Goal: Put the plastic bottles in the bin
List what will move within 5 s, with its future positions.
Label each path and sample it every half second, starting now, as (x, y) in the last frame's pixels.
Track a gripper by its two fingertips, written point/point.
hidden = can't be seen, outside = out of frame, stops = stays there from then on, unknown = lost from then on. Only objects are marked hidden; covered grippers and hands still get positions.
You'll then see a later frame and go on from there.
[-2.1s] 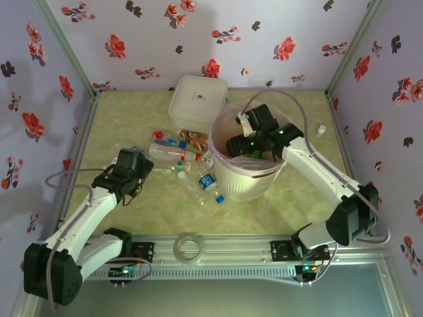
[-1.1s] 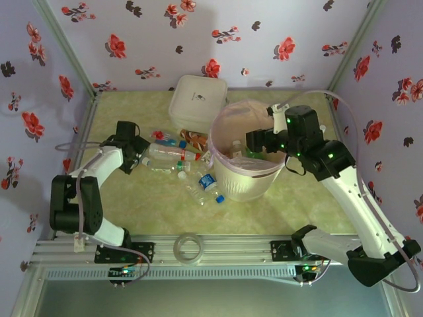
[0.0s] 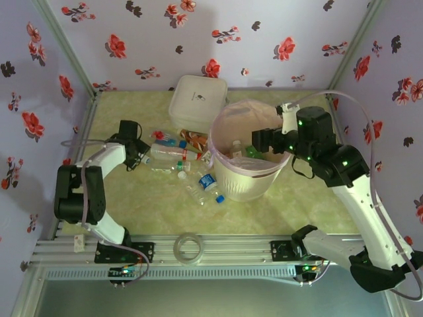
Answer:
blue-label bottle with white cap: (132, 150) (134, 122) (157, 121) (179, 120) (192, 120) (203, 111) (237, 99) (255, 133) (246, 152) hidden hidden
white bin with pink liner: (250, 150) (250, 150) (250, 150) (250, 150) (250, 150) (250, 150) (250, 150) (250, 150) (250, 150) (252, 150) (259, 149)
robot's left gripper: (135, 161)/(143, 150) (137, 136)/(147, 127) (180, 127)/(191, 128) (189, 128)/(199, 133) (189, 130)/(199, 134) (183, 132)/(199, 139) (179, 142)/(197, 145) (188, 147)/(204, 149) (193, 149)/(209, 151) (197, 151)/(213, 153) (204, 151)/(221, 154)
robot's right gripper: (256, 133)/(278, 127) (234, 121)/(256, 114) (193, 111)/(215, 101) (184, 104)/(204, 100) (186, 102)/(197, 102) (197, 92)/(208, 92) (232, 83)/(245, 80) (242, 119)/(255, 114) (229, 147)/(240, 142) (228, 156)/(245, 150) (242, 143)/(264, 136)

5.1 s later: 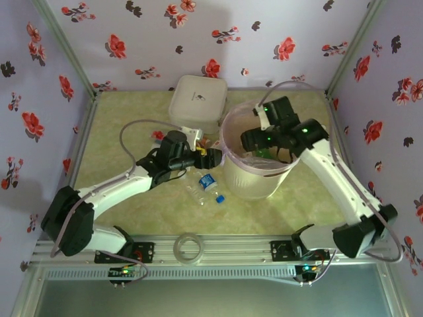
clear unlabelled bottle with white cap: (193, 189) (193, 189) (193, 189) (193, 189) (193, 189) (193, 189) (190, 172) (185, 142) (184, 121) (194, 121) (202, 119)
white bin with pink liner: (260, 149) (267, 149) stops
robot's left gripper: (206, 151)/(223, 154) (213, 151)/(230, 154) (184, 149)/(201, 145) (175, 195)/(185, 182) (190, 199)/(201, 184) (196, 200)/(204, 189) (194, 188)/(202, 179) (182, 154)/(191, 150) (189, 133)/(198, 133) (200, 133)/(208, 135) (201, 133)/(208, 136)
robot's right gripper: (247, 140)/(269, 133) (267, 130)/(293, 125) (266, 122)/(292, 119) (265, 122)/(291, 119) (265, 122)/(291, 119) (266, 121)/(291, 119) (266, 120)/(291, 117) (249, 113)/(272, 108) (208, 116)/(227, 107) (192, 117)/(209, 111) (191, 118)/(201, 114)

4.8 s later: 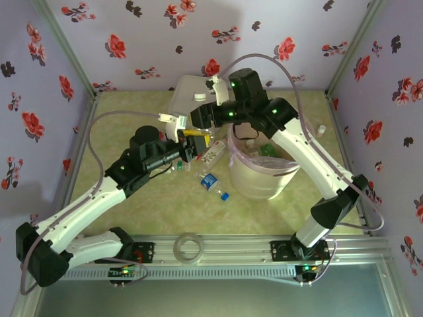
clear unlabelled bottle with white cap: (201, 120) (206, 116) (229, 104) (262, 99) (280, 120) hidden hidden hidden (270, 157) stops
robot's left gripper: (201, 133)/(208, 136) (196, 135)/(212, 142) (191, 143)/(208, 149) (187, 150)/(206, 152) (185, 153)/(205, 153) (165, 162)/(183, 153) (158, 175)/(172, 160) (160, 181)/(170, 163) (176, 179)/(183, 160) (182, 174)/(186, 157) (184, 172)/(186, 158)
robot's right gripper: (191, 118)/(202, 114) (194, 113)/(204, 111) (211, 96)/(221, 93) (259, 91)/(271, 89) (271, 120)/(284, 118) (266, 143)/(278, 140) (259, 148)/(276, 144) (263, 134)/(286, 130) (266, 126)/(290, 124) stops

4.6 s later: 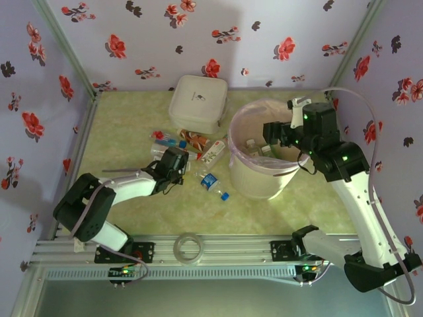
clear bottle with green neck band: (169, 166) (170, 167) (170, 168) (170, 168) (162, 153) (175, 141) (188, 133) (195, 132) (199, 130) (201, 124) (226, 112)
robot's left gripper: (182, 172)/(185, 156) (184, 171)/(185, 158) (183, 172)/(183, 159) (184, 169)/(183, 161) (174, 159)/(176, 151) (172, 151)/(179, 146) (191, 145)/(199, 146) (199, 144)/(206, 147) (204, 145)/(209, 148) (202, 143)/(214, 149) (190, 144)/(206, 149)
robot's right gripper: (268, 126)/(292, 123) (270, 127)/(293, 125) (271, 126)/(295, 125) (272, 127)/(296, 125) (271, 123)/(294, 121) (240, 110)/(260, 105) (204, 116)/(224, 109) (191, 116)/(207, 111) (191, 114)/(199, 113) (195, 112)/(201, 111) (205, 97)/(212, 96)

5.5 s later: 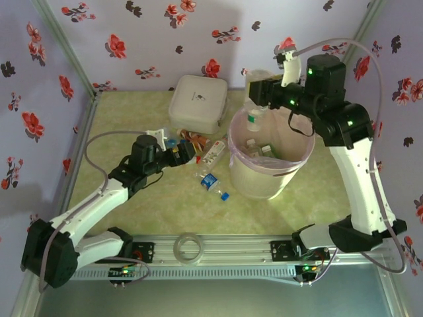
clear bottle with green neck band: (256, 99) (267, 124) (264, 141) (261, 147) stops
bottle with red cap: (174, 157) (174, 157) (174, 157) (174, 157) (174, 157) (174, 157) (174, 157) (174, 157) (173, 158) (169, 154) (159, 142)
robot's left gripper: (176, 151)/(193, 146) (166, 163)/(183, 152) (164, 166)/(180, 153) (162, 169)/(176, 154) (159, 178)/(172, 159) (166, 175)/(175, 156) (185, 170)/(191, 151) (189, 167)/(191, 151) (189, 167)/(190, 155) (189, 166)/(189, 158) (177, 156)/(178, 149)
robot's right gripper: (250, 84)/(264, 81) (260, 117)/(275, 114) (252, 143)/(264, 140) (250, 145)/(263, 142) (255, 134)/(276, 129) (265, 136)/(288, 131) (268, 136)/(292, 132) (270, 137)/(293, 132) (273, 137)/(297, 133) (275, 137)/(299, 132) (273, 134)/(297, 129)

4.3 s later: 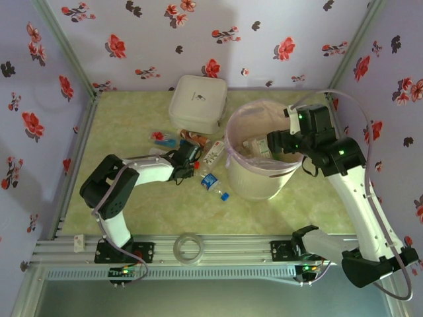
bottle with red cap: (172, 158) (162, 146) (152, 134) (155, 129) (171, 130) (187, 132) (195, 129) (212, 110) (241, 103) (264, 127) (265, 138)
robot's left gripper: (189, 167)/(190, 157) (182, 163)/(182, 156) (170, 152)/(172, 146) (170, 144)/(175, 143) (189, 147)/(194, 148) (197, 152)/(201, 154) (196, 150)/(205, 154) (189, 148)/(206, 155) (184, 154)/(203, 156) (171, 161)/(190, 153) (164, 167)/(179, 154)
robot's right gripper: (273, 137)/(298, 132) (274, 137)/(299, 132) (268, 127)/(291, 123) (232, 114)/(252, 107) (188, 118)/(207, 111) (180, 114)/(196, 109) (183, 112)/(193, 109) (193, 93)/(203, 90) (246, 70)/(258, 67) (260, 102)/(273, 98) (249, 132)/(259, 128)

